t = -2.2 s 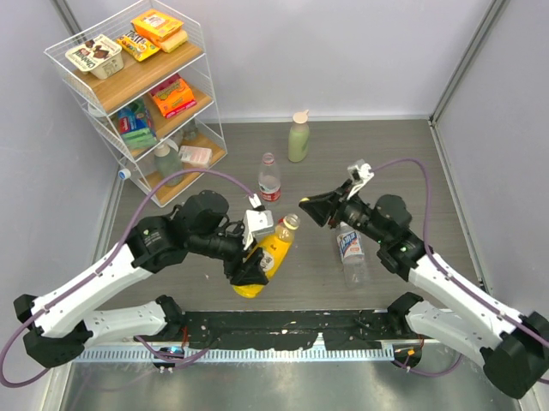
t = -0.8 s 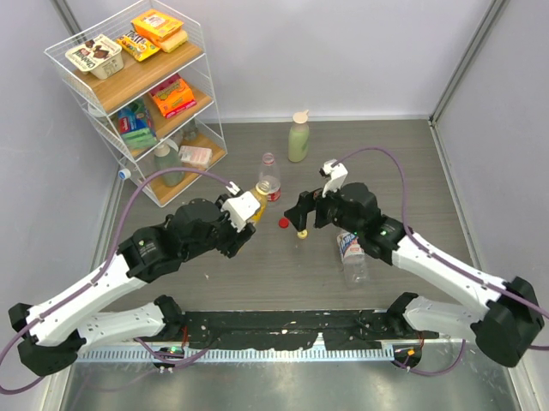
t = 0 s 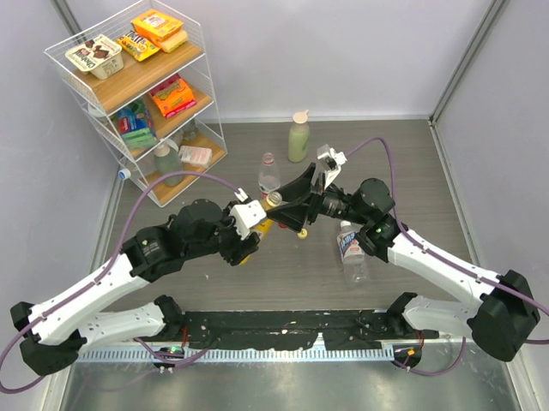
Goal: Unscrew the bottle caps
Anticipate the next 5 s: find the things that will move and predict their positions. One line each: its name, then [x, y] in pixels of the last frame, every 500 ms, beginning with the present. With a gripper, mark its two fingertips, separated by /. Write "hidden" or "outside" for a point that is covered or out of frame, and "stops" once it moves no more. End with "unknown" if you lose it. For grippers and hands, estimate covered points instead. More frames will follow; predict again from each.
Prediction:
orange juice bottle: [256, 229] [263, 227] [272, 223] [292, 205] [303, 196] [303, 198] [299, 201] stops
white and blue bottle cap: [345, 224] [345, 224] [345, 224] [345, 224] hidden hidden hidden [345, 224] hidden hidden [329, 235]
robot's left gripper: [247, 229]/[257, 247] [248, 230]/[258, 248] [237, 217]/[257, 247] [224, 211]/[248, 238] [223, 211]/[248, 237] [223, 211]/[248, 238] [223, 211]/[248, 238] [223, 211]/[248, 238] [224, 212]/[249, 238] stops
robot's right gripper: [266, 211]/[271, 193] [265, 205]/[266, 198] [271, 203]/[277, 196] [294, 179]/[304, 175] [299, 175]/[309, 172] [299, 179]/[313, 176] [292, 185]/[320, 178] [310, 185]/[341, 180] [329, 212]/[361, 212] [339, 229]/[366, 231] [343, 237]/[346, 237]

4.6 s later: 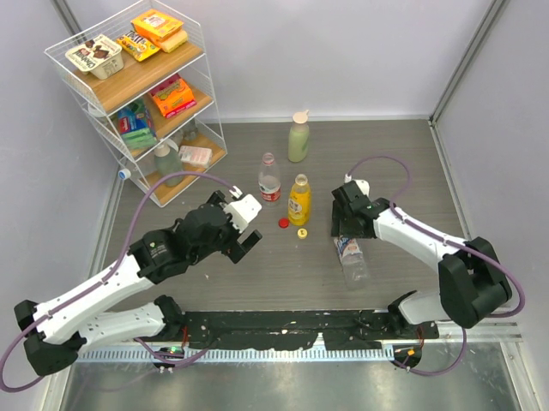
clear water bottle with blue label: [351, 257] [353, 259] [351, 249] [334, 259] [327, 267] [328, 265] [341, 257] [340, 224] [331, 201] [325, 195] [320, 194]
white and blue bottle cap: hidden [329, 235] [333, 218] [311, 235] [306, 242] hidden hidden [341, 172] [339, 159] [336, 153] [333, 152]
robot's left gripper: [226, 213]/[250, 239] [230, 208]/[255, 234] [245, 205]/[270, 231] [252, 206]/[275, 232] [252, 207]/[275, 233] [251, 207]/[275, 232] [251, 206]/[275, 232] [262, 203]/[287, 227] [301, 191]/[318, 212] [320, 196]/[327, 213] [325, 199]/[332, 212]
robot's right gripper: [338, 234]/[357, 235] [344, 233]/[346, 233] [348, 218]/[350, 218] [332, 224]/[357, 224] [309, 252]/[332, 246] [310, 251]/[330, 245] [323, 240]/[344, 236] [334, 201]/[356, 202] [332, 176]/[348, 177] [327, 170]/[341, 169] [328, 167]/[342, 168]

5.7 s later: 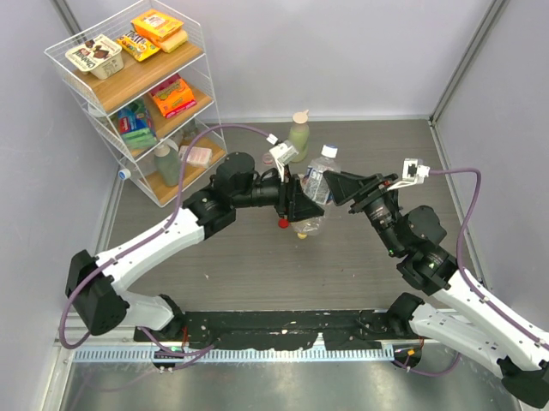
clear water bottle with blue label: [315, 193] [267, 205] [253, 219] [248, 223] [247, 223] [247, 223] [246, 228] [254, 242] [261, 253] [262, 252] [257, 234]
white and blue bottle cap: [329, 151] [286, 169] [270, 188] [265, 192] [263, 192] [263, 192] [263, 194] [271, 206] [278, 218] [281, 218] [274, 203]
robot's left gripper: [313, 200]/[321, 209] [258, 210]/[271, 222] [237, 225]/[249, 239] [235, 224]/[248, 238] [235, 224]/[247, 237] [235, 224]/[247, 238] [239, 231]/[250, 245] [253, 248]/[258, 264] [260, 265]/[259, 282] [262, 260]/[261, 278] [249, 234]/[257, 249]
robot's right gripper: [326, 171]/[341, 171] [317, 180]/[339, 178] [277, 185]/[296, 180] [264, 190]/[274, 187] [261, 190]/[267, 188] [261, 190]/[267, 189] [262, 194]/[266, 190] [269, 208]/[269, 199] [279, 226]/[276, 214] [284, 228]/[285, 196] [277, 197]/[293, 177]

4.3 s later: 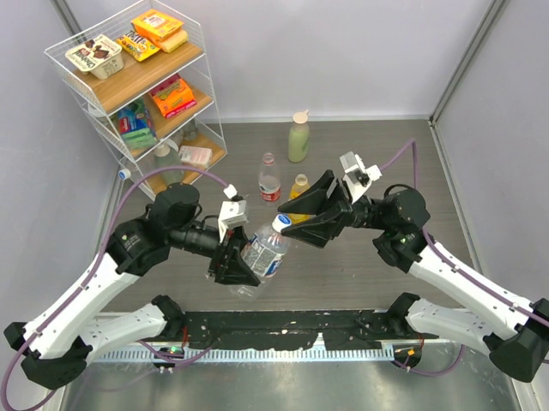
clear water bottle with blue label: [262, 257] [262, 242] [245, 219] [238, 209] [240, 210] [240, 210] [243, 219] [250, 237] [259, 252] [266, 259] [262, 248]
white and blue bottle cap: [281, 223] [280, 209] [261, 189] [253, 181] hidden hidden [257, 188] [266, 205] [277, 219] [285, 224] [282, 215]
robot's left gripper: [261, 264]/[260, 281] [256, 244]/[261, 261] [232, 219]/[245, 233] [226, 216]/[240, 228] [229, 217]/[243, 229] [229, 217]/[243, 229] [232, 223]/[244, 236] [245, 241]/[252, 257] [258, 263]/[258, 280] [266, 268]/[262, 285] [263, 257]/[263, 275]
robot's right gripper: [282, 228]/[279, 207] [284, 208]/[295, 182] [266, 189]/[285, 178] [256, 185]/[271, 179] [250, 179]/[260, 176] [250, 180]/[256, 178] [253, 187]/[258, 183] [261, 204]/[262, 196] [274, 226]/[270, 214] [281, 230]/[276, 216] [280, 233]/[276, 199]

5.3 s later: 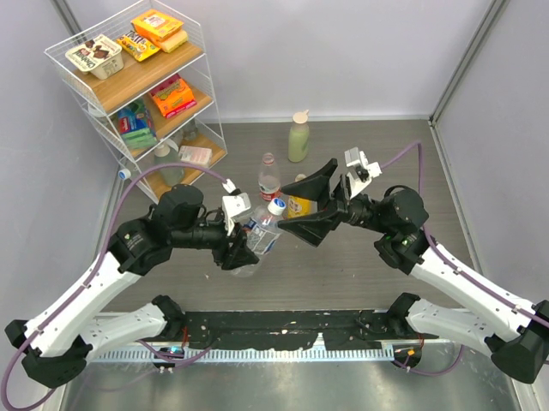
clear water bottle with blue label: [258, 238] [242, 218] [233, 205] [233, 206] [235, 209] [239, 219] [247, 237] [255, 252] [260, 260] [261, 250] [245, 226]
white and blue bottle cap: [277, 206] [257, 188] [245, 177] [246, 177] hidden [252, 187] [260, 203] [269, 218] [275, 227] [277, 218] [259, 195]
robot's left gripper: [253, 242]/[259, 259] [226, 220]/[239, 233] [216, 213]/[231, 225] [219, 215]/[234, 226] [219, 216]/[234, 227] [229, 225]/[241, 238] [243, 242]/[251, 258] [259, 265]/[257, 284] [261, 266]/[257, 285] [259, 255]/[261, 272] [234, 228]/[245, 242]
robot's right gripper: [279, 221]/[282, 188] [263, 189]/[280, 176] [248, 182]/[265, 178] [243, 179]/[252, 178] [242, 180]/[248, 179] [248, 189]/[252, 186] [255, 206]/[255, 198] [271, 229]/[265, 217] [275, 234]/[265, 212] [284, 217]/[286, 182] [268, 180]/[288, 169]

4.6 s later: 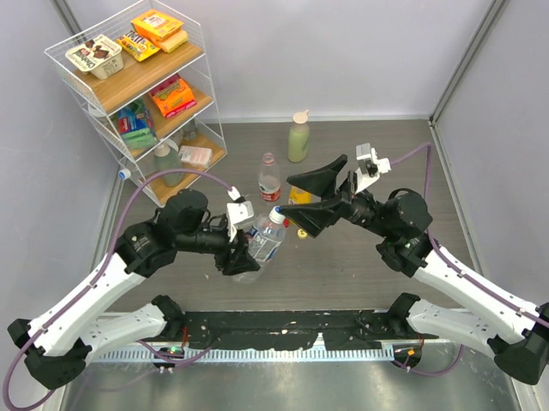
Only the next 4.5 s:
clear water bottle with blue label: [261, 246] [238, 218] [235, 213] [235, 211] [236, 212] [240, 218] [247, 231] [256, 249] [260, 257] [265, 263]
white and blue bottle cap: [278, 214] [252, 188] [248, 184] hidden hidden hidden [258, 197] [269, 215] [276, 222] [284, 228]
robot's left gripper: [255, 249]/[260, 266] [226, 224]/[240, 237] [221, 219]/[235, 230] [222, 220]/[236, 231] [222, 220]/[237, 232] [228, 224]/[241, 236] [240, 236]/[250, 250] [254, 255]/[257, 273] [264, 270]/[260, 288] [264, 271]/[260, 289]
robot's right gripper: [281, 205]/[288, 177] [264, 177]/[287, 170] [250, 181]/[267, 177] [243, 181]/[255, 179] [243, 182]/[249, 181] [247, 187]/[253, 184] [253, 198]/[256, 192] [264, 219]/[262, 207] [276, 231]/[272, 218] [280, 230]/[277, 216]

